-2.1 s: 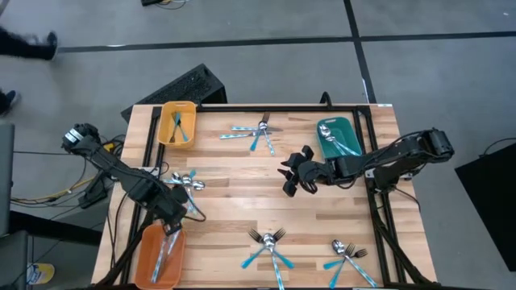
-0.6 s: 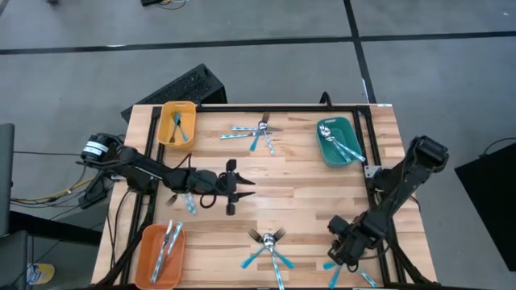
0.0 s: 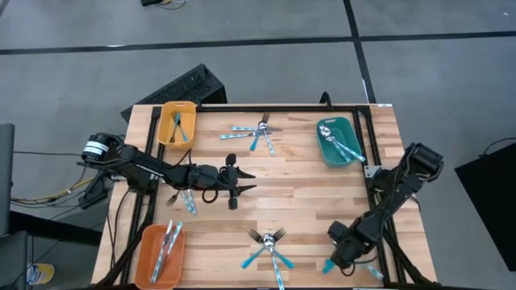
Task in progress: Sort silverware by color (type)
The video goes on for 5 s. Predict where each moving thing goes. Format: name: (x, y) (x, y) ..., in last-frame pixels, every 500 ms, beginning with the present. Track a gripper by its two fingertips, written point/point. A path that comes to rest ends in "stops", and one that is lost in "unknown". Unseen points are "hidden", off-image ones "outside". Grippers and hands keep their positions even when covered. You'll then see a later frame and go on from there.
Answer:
spoon with blue patterned handle: (357, 259) (336, 226) (299, 193) (275, 163) (266, 151) (263, 154) (260, 156) (259, 154) (258, 153) (259, 159) (269, 155)
fork with teal handle: (340, 255) (335, 216) (330, 212) stops
fork with teal handle: (343, 255) (331, 234) (323, 228) stops
robot's left gripper: (256, 178)/(256, 185) (254, 179)/(255, 186) (246, 166)/(247, 173) (256, 158)/(257, 164) (260, 156)/(261, 162) (260, 154)/(261, 160) (260, 158)/(261, 160) (260, 154)/(260, 154) (260, 154)/(260, 155) (260, 160)/(260, 161) (261, 156)/(261, 157)
robot's right gripper: (343, 245)/(346, 242) (317, 204)/(318, 203) (282, 178)/(282, 178) (266, 152)/(266, 152) (264, 147)/(264, 147) (259, 152)/(259, 151) (256, 155)/(256, 154) (259, 148)/(259, 144) (260, 161)/(260, 151) (257, 160)/(256, 153) (258, 153)/(258, 152)

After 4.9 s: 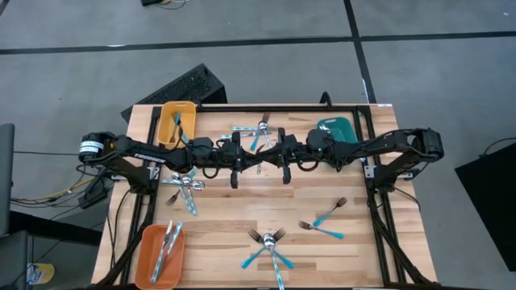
spoon with blue patterned handle: (260, 159) (307, 139) (337, 147) (344, 147) stops
fork with teal handle: (330, 212) (330, 212) (330, 212) (330, 212) (330, 212) (330, 212) (330, 213) (296, 180) (275, 174) (262, 174) (248, 158)
robot's left gripper: (262, 158)/(262, 159) (253, 152)/(255, 157) (251, 153)/(253, 158) (249, 159)/(251, 164) (249, 161)/(251, 166) (249, 161)/(251, 166) (249, 162)/(251, 167) (254, 162)/(256, 167) (262, 176)/(262, 182) (266, 173)/(266, 177) (259, 162)/(259, 162)
robot's right gripper: (256, 156)/(256, 156) (299, 133)/(299, 133) (335, 134)/(336, 134) (331, 138)/(339, 133) (320, 187)/(323, 180) (329, 207)/(330, 198) (334, 215)/(334, 208) (292, 177)/(292, 177) (263, 175)/(263, 175) (259, 173)/(259, 173) (259, 161)/(260, 156)

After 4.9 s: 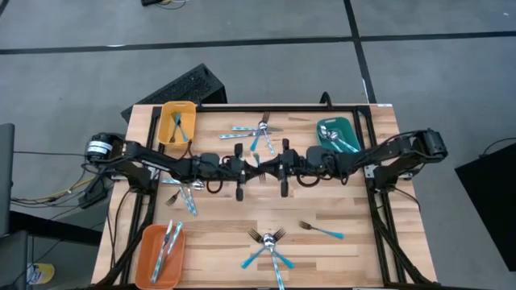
fork with teal handle: (260, 168) (200, 120) (179, 123) (177, 125) stops
robot's left gripper: (264, 170)/(264, 170) (200, 123)/(200, 123) (180, 124)/(181, 124) (175, 125)/(180, 127) (197, 125)/(203, 129) (223, 133)/(228, 138) (244, 152)/(247, 158) (243, 161)/(245, 168) (239, 169)/(241, 176) stops
robot's right gripper: (258, 166)/(258, 163) (263, 156)/(266, 149) (262, 161)/(265, 154) (263, 161)/(267, 154) (265, 160)/(269, 152) (264, 166)/(266, 160) (265, 169)/(268, 162) (277, 189)/(280, 183) (309, 220)/(312, 213) (319, 229)/(321, 223) (318, 228)/(319, 223)

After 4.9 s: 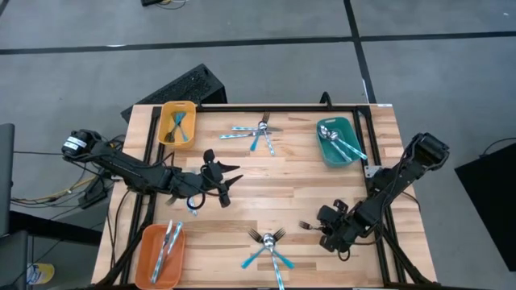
fork with teal handle: (322, 230) (322, 230) (322, 230) (314, 217) (285, 169) (257, 141) (254, 162) (263, 201) (263, 194) (263, 187) (263, 180)
robot's left gripper: (240, 168)/(243, 175) (239, 162)/(242, 168) (238, 159)/(242, 165) (239, 161)/(242, 168) (239, 152)/(240, 159) (243, 131)/(246, 137) (239, 129)/(242, 132) (232, 138)/(233, 139) (234, 149)/(235, 151) (234, 154)/(235, 155) (233, 150)/(236, 156)
robot's right gripper: (318, 228)/(320, 224) (315, 231)/(316, 225) (316, 231)/(317, 222) (312, 223)/(312, 223) (272, 166)/(273, 166) (252, 138)/(252, 138) (246, 135)/(246, 135) (249, 159)/(250, 155) (268, 204)/(265, 196) (270, 202)/(269, 198) (263, 181)/(263, 180)

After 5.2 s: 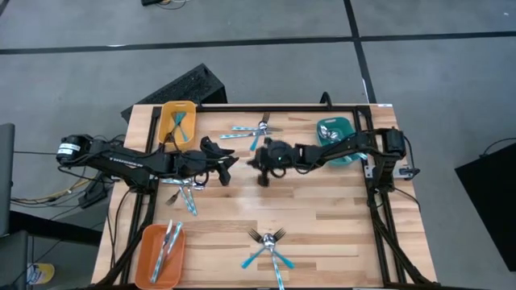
fork with teal handle: (246, 162) (237, 149) (238, 149) (236, 158) (235, 167) (234, 176) (244, 193) (244, 193) (244, 193) (245, 182) (244, 170)
robot's left gripper: (234, 152)/(238, 158) (229, 142)/(234, 147) (234, 147)/(237, 151) (229, 135)/(236, 143) (233, 136)/(238, 143) (235, 140)/(240, 147) (234, 143)/(238, 150) (234, 146)/(238, 153) (235, 155)/(239, 163) (234, 154)/(238, 162) (227, 152)/(232, 159)
robot's right gripper: (247, 161)/(247, 161) (238, 151)/(238, 151) (240, 148)/(240, 148) (240, 145)/(240, 145) (240, 144)/(240, 144) (239, 145)/(239, 145) (241, 148)/(241, 146) (250, 180)/(251, 175) (252, 200)/(252, 191) (253, 190)/(253, 190) (249, 160)/(249, 159)

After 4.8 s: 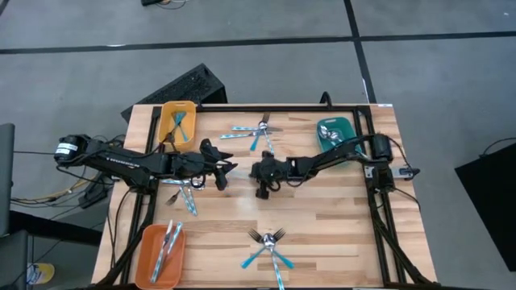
fork with teal handle: (246, 175) (241, 162) (236, 149) (223, 141) (204, 138) (186, 134) (177, 130) stops
robot's left gripper: (233, 156)/(237, 164) (213, 143)/(220, 148) (222, 136)/(227, 143) (220, 132)/(223, 135) (212, 132)/(212, 132) (189, 123)/(189, 123) (171, 119)/(176, 120) (194, 127)/(203, 131) (205, 131)/(213, 137) (207, 138)/(214, 143) (207, 136)/(214, 142)
robot's right gripper: (249, 176)/(249, 176) (247, 141)/(247, 141) (241, 145)/(241, 145) (240, 149)/(240, 149) (241, 148)/(242, 146) (242, 149)/(243, 146) (242, 156)/(243, 152) (248, 149)/(250, 146) (253, 148)/(255, 145) (257, 145)/(259, 142) (261, 139)/(267, 133)

